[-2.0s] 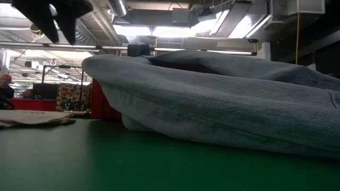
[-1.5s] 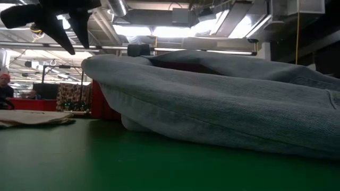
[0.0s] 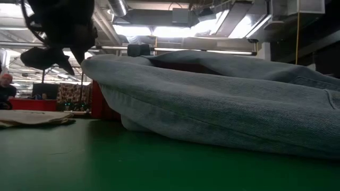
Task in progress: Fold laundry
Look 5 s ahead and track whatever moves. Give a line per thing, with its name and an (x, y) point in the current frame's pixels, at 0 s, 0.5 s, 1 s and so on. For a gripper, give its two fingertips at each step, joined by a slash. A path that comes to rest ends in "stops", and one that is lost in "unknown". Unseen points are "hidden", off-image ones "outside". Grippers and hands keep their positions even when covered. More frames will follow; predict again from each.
light blue jeans: (228, 103) (228, 103) (228, 103) (224, 103) (220, 103) (211, 99) (183, 81) (178, 87) (174, 95) (172, 104) (170, 112)
left gripper: (73, 75)/(83, 67) (70, 72)/(82, 63) (75, 71)/(86, 60) (74, 68)/(82, 60) (73, 65)/(78, 60) (72, 63)/(75, 60) outside outside outside outside outside

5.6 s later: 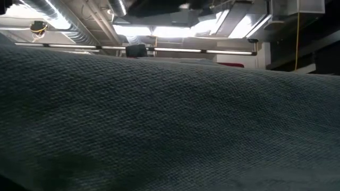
right gripper: (127, 13)/(136, 16) (133, 22)/(142, 25) (139, 31)/(149, 33) (144, 38)/(154, 40) stops

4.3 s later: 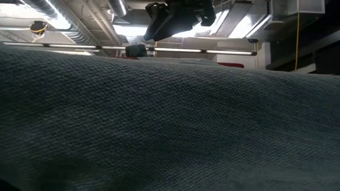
light blue jeans: (169, 123) (168, 123) (168, 123) (162, 119) (161, 114) (166, 112) (171, 114) (175, 119) stops
left gripper: outside outside outside outside (109, 16)/(114, 12) (187, 14)/(192, 9) (208, 29)/(236, 12) (178, 55)/(245, 19) (142, 38)/(174, 20) (128, 36)/(154, 27) (121, 32)/(143, 28)
right gripper: (145, 40)/(155, 41) (145, 40)/(155, 41) (145, 40)/(155, 41) (149, 42)/(159, 43) (171, 34)/(185, 35) outside outside outside outside (182, 64)/(189, 64) (183, 68)/(189, 68)

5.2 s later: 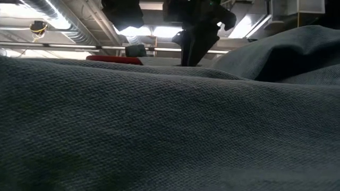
light blue jeans: (175, 119) (175, 119) (173, 122) (171, 124) (173, 123) (174, 123) (174, 122) (174, 122) (176, 126) (179, 128) (180, 129)
left gripper: (120, 31)/(141, 27) (120, 32)/(142, 28) (120, 34)/(143, 35) (112, 43)/(135, 46) (92, 61)/(113, 63) (82, 76)/(98, 77) (85, 73)/(94, 72) (70, 64)/(78, 62) (43, 75)/(50, 75) (30, 85)/(42, 84) (40, 63)/(50, 62)
right gripper: (183, 71)/(190, 71) (188, 74)/(197, 76) (198, 75)/(204, 76) (219, 67)/(224, 67) (257, 47)/(263, 46) (280, 34)/(286, 33) (280, 35)/(286, 34) (280, 35)/(286, 34) (278, 34)/(283, 34) (273, 34)/(279, 33) (272, 33)/(277, 33)

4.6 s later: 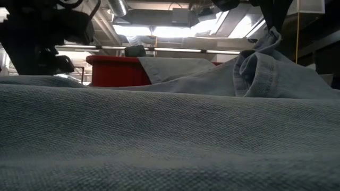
light blue jeans: (180, 129) (180, 129) (180, 129) (180, 129) (180, 129) (177, 121) (168, 106) (164, 108) (161, 111) (161, 118) (167, 127)
left gripper: (28, 86)/(40, 85) (44, 58)/(52, 56) (59, 62)/(68, 61) (74, 75)/(84, 75) (56, 97)/(81, 94) (44, 73)/(53, 71) (21, 13)/(29, 10) outside outside outside outside
right gripper: (272, 33)/(278, 33) (272, 33)/(277, 33) (270, 33)/(276, 33) (269, 32)/(274, 32) (268, 32)/(274, 32) (258, 23)/(264, 23) (237, 6)/(244, 5) outside outside outside outside

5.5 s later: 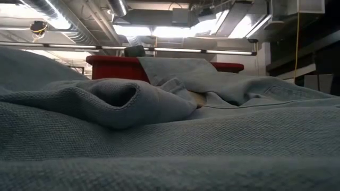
light blue jeans: (167, 127) (167, 128) (167, 128) (166, 125) (165, 119) (165, 116) (163, 115) (158, 107) (157, 102) (160, 100) (163, 99)
left gripper: outside outside (97, 96)/(107, 98) (110, 64)/(118, 66) outside outside outside outside outside outside outside

